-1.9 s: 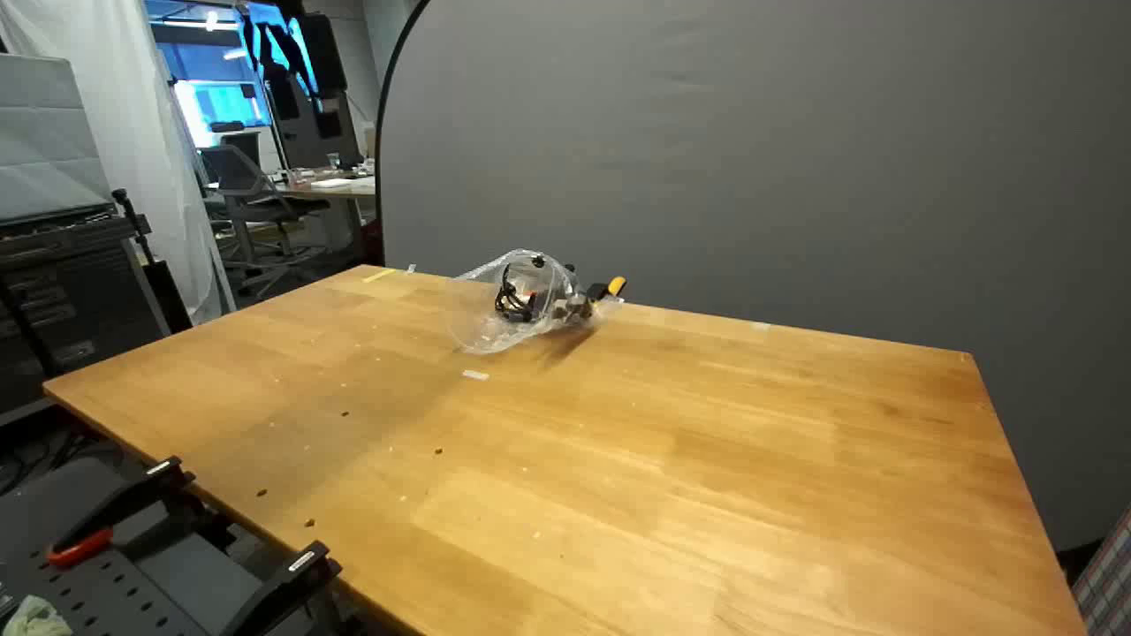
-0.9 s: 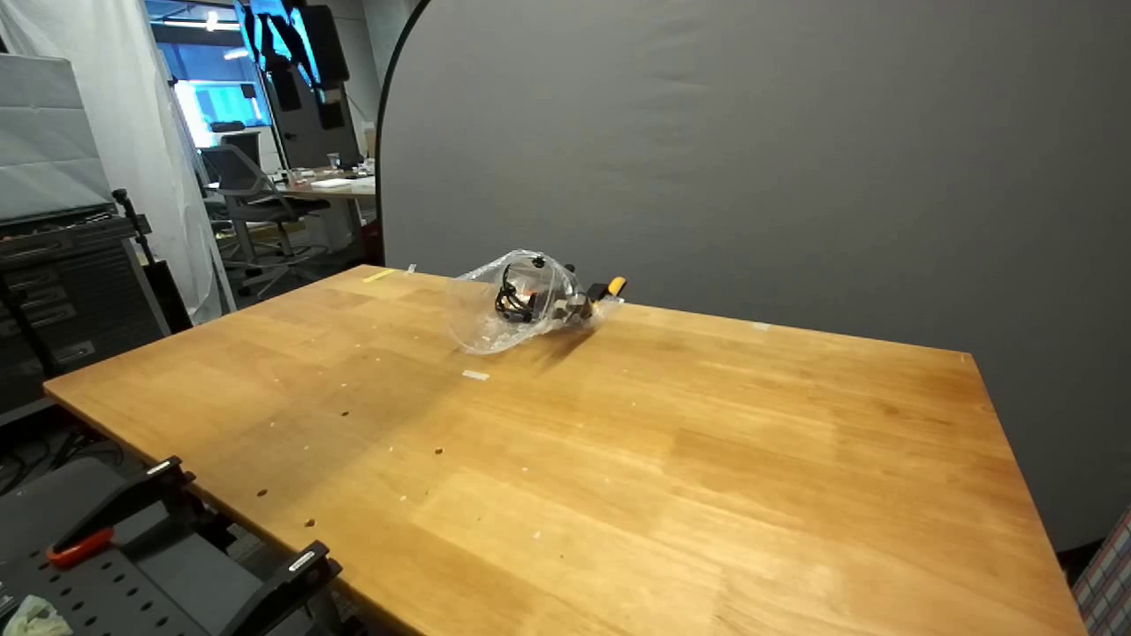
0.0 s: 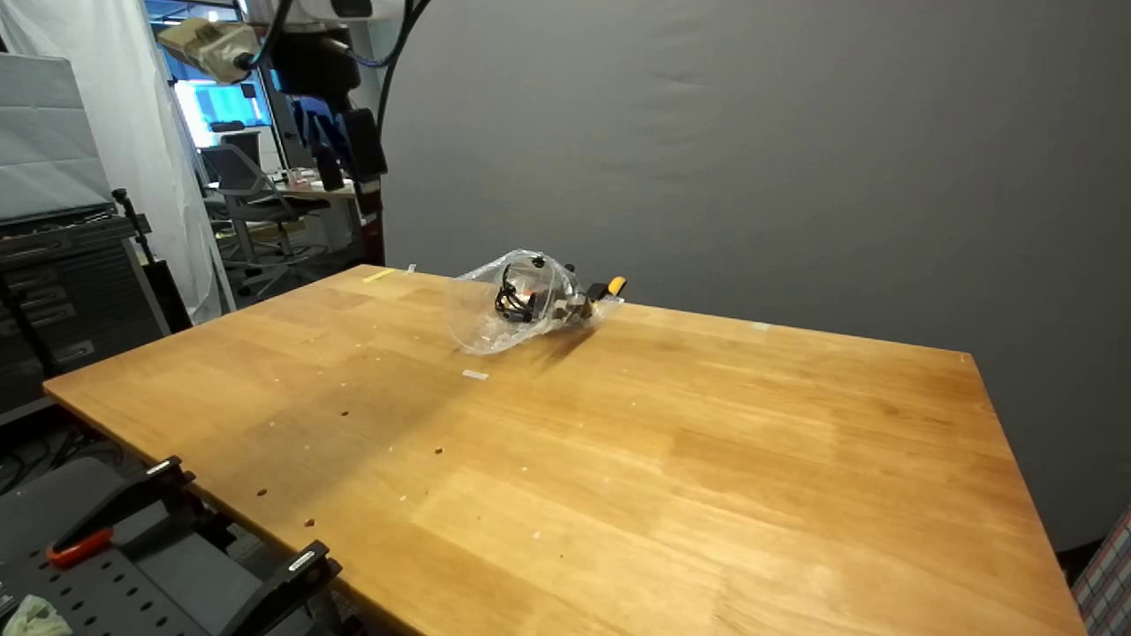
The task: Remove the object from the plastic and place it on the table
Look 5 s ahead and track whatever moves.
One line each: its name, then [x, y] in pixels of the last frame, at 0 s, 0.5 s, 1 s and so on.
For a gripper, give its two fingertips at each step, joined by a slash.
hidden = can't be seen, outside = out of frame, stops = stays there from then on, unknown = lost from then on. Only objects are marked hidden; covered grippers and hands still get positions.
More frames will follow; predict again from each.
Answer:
gripper: [374, 212]/[337, 192] [408, 287]/[375, 263] [444, 326]/[412, 301] [520, 334]/[487, 310] [525, 319]/[494, 293] [492, 321]/[466, 294] [487, 321]/[469, 289] [513, 319]/[495, 286] [532, 316]/[512, 283] [527, 305]/[500, 277] [536, 320]/[498, 306]

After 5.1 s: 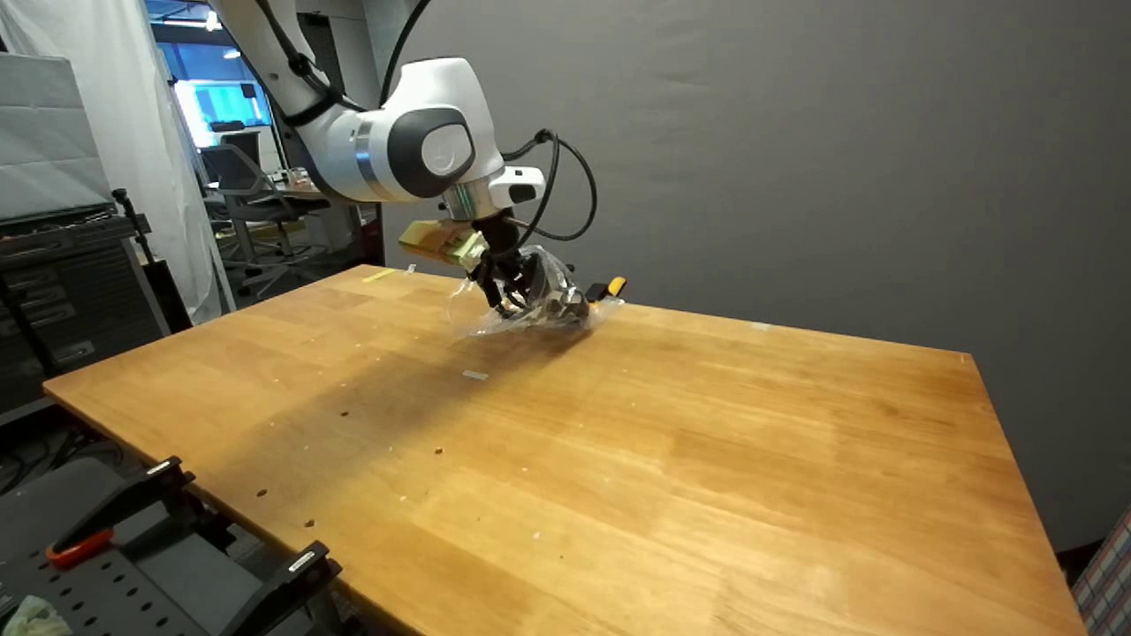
black cable harness: [537, 299] [537, 297] [537, 297] [538, 297] [554, 295] [560, 296] [557, 299] [553, 298] [534, 292] [498, 273] [454, 244]
clear plastic bag: [527, 295] [534, 291] [532, 288] [535, 288] [548, 285] [552, 290] [552, 297] [546, 298] [527, 295] [512, 291] [506, 290]
gripper: [538, 318]/[498, 307] [536, 298]/[494, 298] [534, 286]/[491, 292] [546, 292]/[503, 299] [548, 293]/[528, 297] [547, 302]/[538, 304] [555, 311]/[546, 313] [538, 290]/[529, 292] [509, 272]/[500, 272] [447, 209]/[440, 209] [393, 126]/[386, 126]

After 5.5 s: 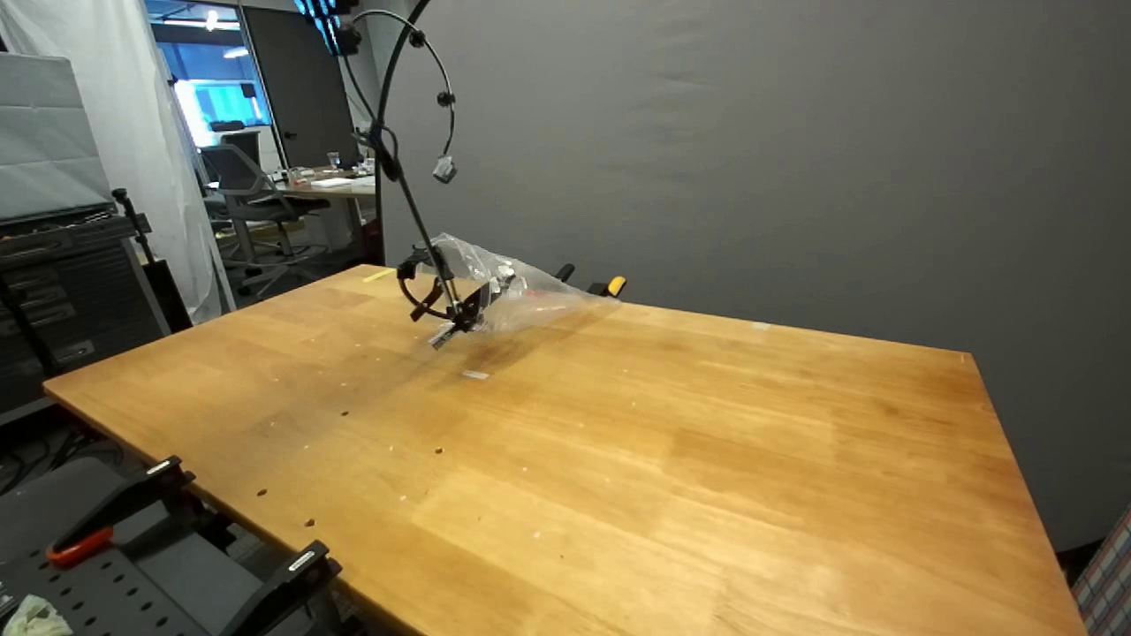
black cable harness: [413, 217] [342, 230] [328, 231] [305, 237] [271, 234] [264, 234] [318, 258] [372, 282] [414, 303] [438, 328] [449, 347]
clear plastic bag: [500, 290] [500, 302] [500, 305] [502, 302] [500, 311] [499, 327] [502, 328] [505, 330] [511, 331] [526, 333] [530, 332]
gripper: [353, 55]/[345, 56] outside outside [206, 35]/[199, 34] [138, 17]/[130, 15] [210, 51]/[203, 50] [330, 142]/[325, 140] [418, 188]/[414, 184] [454, 234]/[449, 230] [468, 298]/[462, 291] [516, 337]/[497, 305]

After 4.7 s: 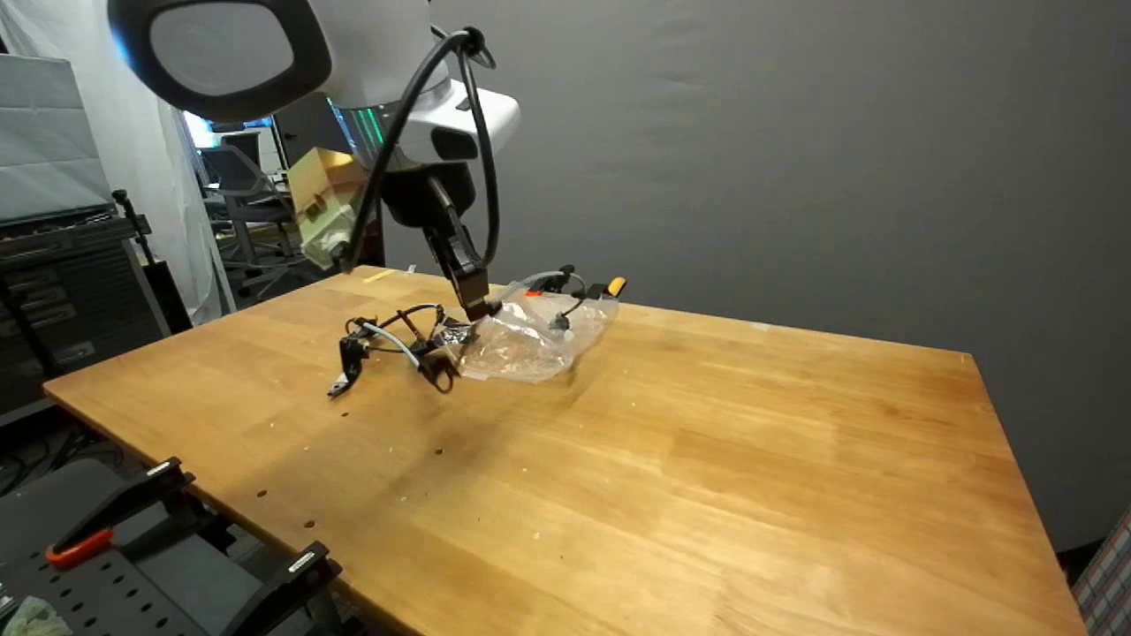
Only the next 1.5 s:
gripper: [480, 317]/[473, 306] [525, 341]/[501, 298] [538, 337]/[507, 294] [512, 209]/[484, 193]

